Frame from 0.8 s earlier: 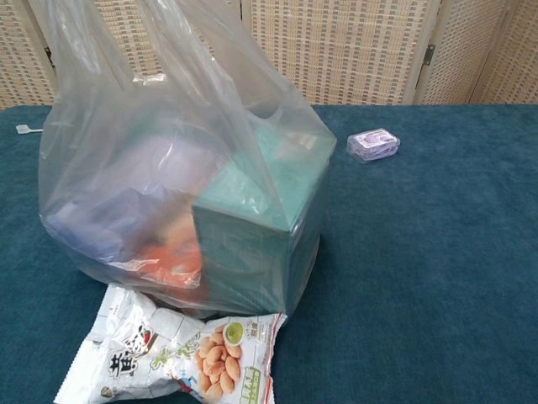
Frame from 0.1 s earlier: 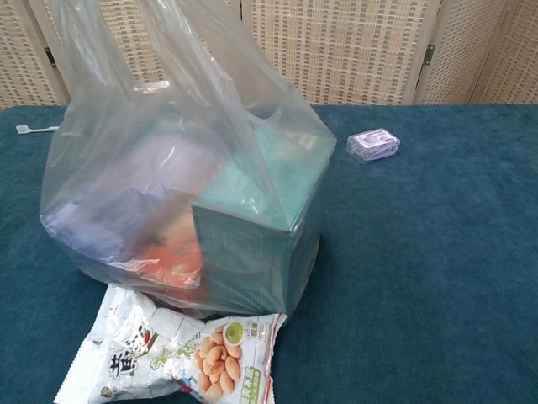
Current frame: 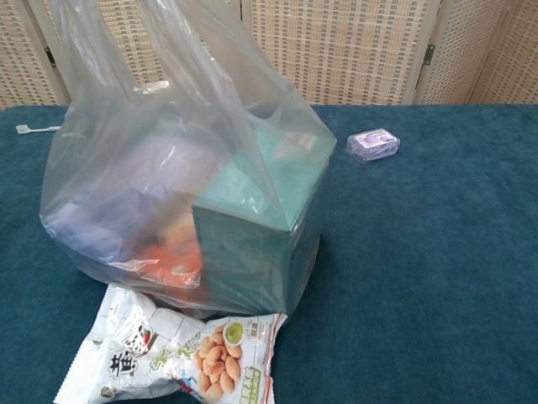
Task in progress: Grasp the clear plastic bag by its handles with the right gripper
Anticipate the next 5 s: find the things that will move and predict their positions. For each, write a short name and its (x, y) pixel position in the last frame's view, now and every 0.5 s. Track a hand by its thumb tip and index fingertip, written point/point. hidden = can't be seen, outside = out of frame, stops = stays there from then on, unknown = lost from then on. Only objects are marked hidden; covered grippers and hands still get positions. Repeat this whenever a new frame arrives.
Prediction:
clear plastic bag of groceries: (185, 173) (185, 173) (183, 172) (184, 174) (185, 170) (186, 165) stops
right robot hand: outside outside outside outside outside outside (525, 109)/(374, 0) (360, 116)/(254, 0) (233, 83)/(178, 0) (193, 125)/(146, 19) (130, 101)/(104, 10)

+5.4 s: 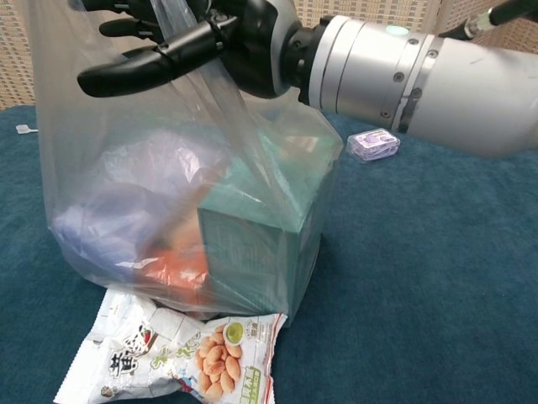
clear plastic bag of groceries: (183, 162) (189, 166) (193, 168) (196, 168) (198, 171) (200, 174) (200, 173) (203, 168) (207, 162) (213, 148) (214, 126)
right robot hand: (80, 82)/(71, 3) (68, 57)/(76, 2) (55, 33)/(75, 3) (59, 8)/(75, 1) (73, 7)/(69, 10) (78, 7)/(72, 21) (84, 2)/(85, 10) outside outside outside outside

